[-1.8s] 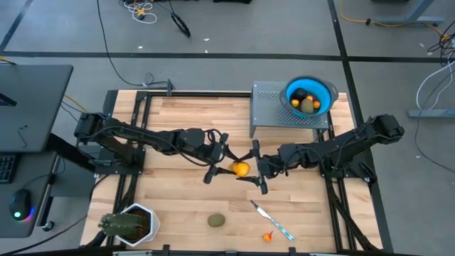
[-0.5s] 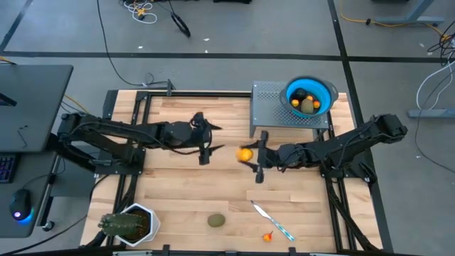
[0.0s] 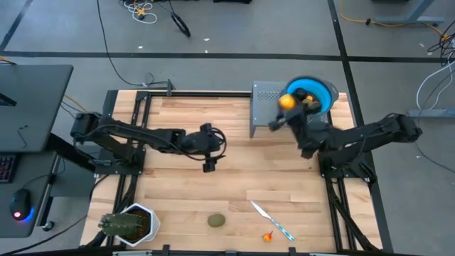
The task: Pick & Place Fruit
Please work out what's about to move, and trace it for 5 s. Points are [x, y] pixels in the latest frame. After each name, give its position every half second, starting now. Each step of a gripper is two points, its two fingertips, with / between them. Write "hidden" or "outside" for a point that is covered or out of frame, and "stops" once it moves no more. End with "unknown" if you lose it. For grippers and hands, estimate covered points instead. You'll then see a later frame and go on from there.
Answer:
yellow mango: [287, 102] [317, 85] [315, 85] [302, 90] [295, 94] [296, 94] [298, 94] [303, 93] [313, 91] stops
robot's left gripper: [223, 141]/[225, 156] [225, 146]/[226, 160] [225, 150]/[226, 164] [225, 150]/[225, 164] [225, 150]/[225, 164] [224, 150]/[224, 165] [223, 150]/[223, 165] [223, 151]/[223, 165] [223, 151]/[223, 165] [222, 158]/[220, 172] [219, 163]/[217, 177]
robot's right gripper: [279, 99]/[291, 94] [310, 79]/[323, 76] [303, 81]/[316, 76] [305, 80]/[322, 74] [291, 85]/[308, 78] [279, 97]/[292, 91] [285, 104]/[297, 99] [292, 97]/[306, 93] [288, 95]/[301, 90] [272, 130]/[275, 116] [263, 176]/[261, 159]

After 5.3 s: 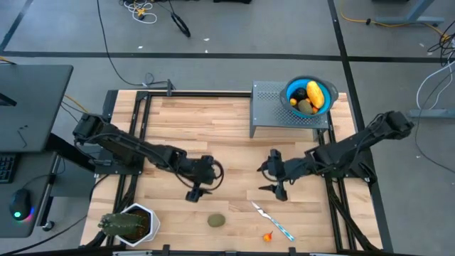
robot's left gripper: [217, 179]/[212, 193] [220, 193]/[214, 208] [220, 189]/[217, 204] [221, 184]/[219, 200] [222, 179]/[220, 195] [222, 176]/[221, 192] [225, 167]/[230, 182] [224, 168]/[230, 181] [232, 174]/[238, 187] stops
robot's right gripper: [259, 188]/[257, 171] [254, 201]/[252, 183] [252, 205]/[250, 187] [249, 205]/[247, 187] [250, 218]/[247, 200] [259, 233]/[255, 215] [266, 238]/[260, 220] [271, 248]/[264, 230] [269, 247]/[262, 230] [269, 244]/[263, 229] [268, 242]/[262, 228]

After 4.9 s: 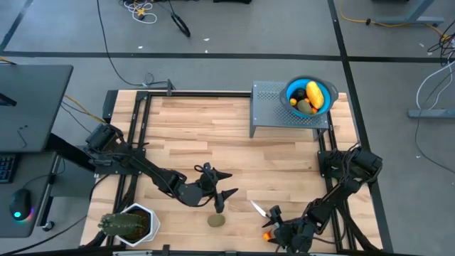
small red-orange fruit: [267, 237] [267, 237] [267, 236] [267, 235] [267, 236] [267, 235] [265, 234] [267, 208] [275, 150] [294, 110] [304, 100]
robot's right gripper: [268, 242]/[262, 228] [267, 241]/[263, 231] [269, 242]/[266, 235] [269, 243]/[264, 231] [269, 242]/[264, 230] [267, 241]/[262, 229] [266, 239]/[262, 231] [262, 226]/[261, 218] [268, 155]/[271, 148] [293, 104]/[299, 99] [302, 99]/[310, 93]

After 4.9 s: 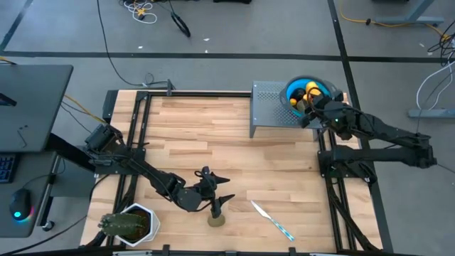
small red-orange fruit: [306, 97] [296, 106] stops
brown kiwi: [216, 220] [216, 220] [216, 220] [216, 220] [216, 220] [216, 220] [216, 220] [216, 216] [220, 207] [231, 192] [244, 176]
robot's left gripper: [230, 180]/[235, 195] [231, 184]/[234, 198] [235, 195]/[235, 211] [232, 200]/[233, 217] [225, 211]/[224, 227] [220, 212]/[220, 228] [217, 210]/[217, 225] [215, 201]/[216, 215] [219, 200]/[220, 213] [232, 178]/[235, 190] [243, 169]/[245, 179]
robot's right gripper: [302, 99]/[309, 94] [292, 109]/[300, 101] [280, 168]/[277, 156] [273, 195]/[268, 182] [267, 208]/[263, 195] [267, 209]/[262, 196] [267, 209]/[263, 196] [267, 209]/[263, 196] [267, 209]/[263, 196] [258, 192]/[259, 179] [253, 186]/[255, 173]

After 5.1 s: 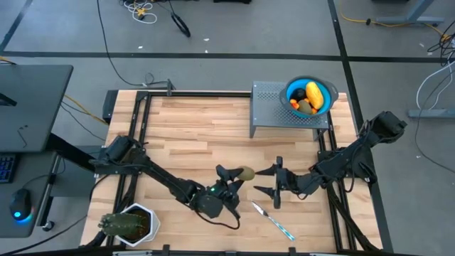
brown kiwi: [246, 174] [248, 175] [250, 177] [252, 176] [253, 167] [254, 158] [256, 157] [262, 136] [278, 112] [288, 100] [295, 92]
robot's left gripper: [243, 170]/[245, 179] [246, 176]/[247, 185] [249, 175]/[250, 185] [249, 175]/[250, 184] [249, 175]/[252, 188] [248, 176]/[253, 195] [246, 173]/[248, 192] [233, 162]/[235, 180] [237, 152]/[241, 169] [239, 143]/[242, 160] [237, 142]/[241, 158]
robot's right gripper: [253, 186]/[255, 173] [253, 186]/[254, 168] [249, 185]/[250, 167] [249, 183]/[250, 170] [249, 180]/[250, 169] [251, 164]/[255, 154] [253, 161]/[258, 151] [256, 143]/[261, 133] [274, 112]/[283, 104] [283, 104]/[292, 97] [287, 95]/[297, 89]

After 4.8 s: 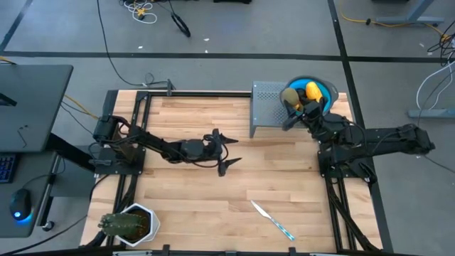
brown kiwi: [290, 97] [302, 83] [302, 86] [299, 93] [297, 97] stops
robot's left gripper: [238, 142]/[242, 158] [237, 136]/[241, 152] [237, 136]/[239, 151] [237, 136]/[239, 151] [237, 137]/[239, 152] [236, 137]/[239, 152] [234, 140]/[236, 155] [228, 140]/[228, 153] [228, 147]/[227, 160] [224, 166]/[224, 178] [222, 176]/[221, 188]
robot's right gripper: [285, 99]/[294, 93] [296, 85]/[307, 81] [295, 90]/[306, 85] [294, 92]/[308, 86] [285, 96]/[299, 87] [270, 122]/[279, 109] [261, 164]/[263, 151] [264, 190]/[266, 177] [265, 217]/[267, 204] [273, 236]/[277, 222] [282, 243]/[288, 231]

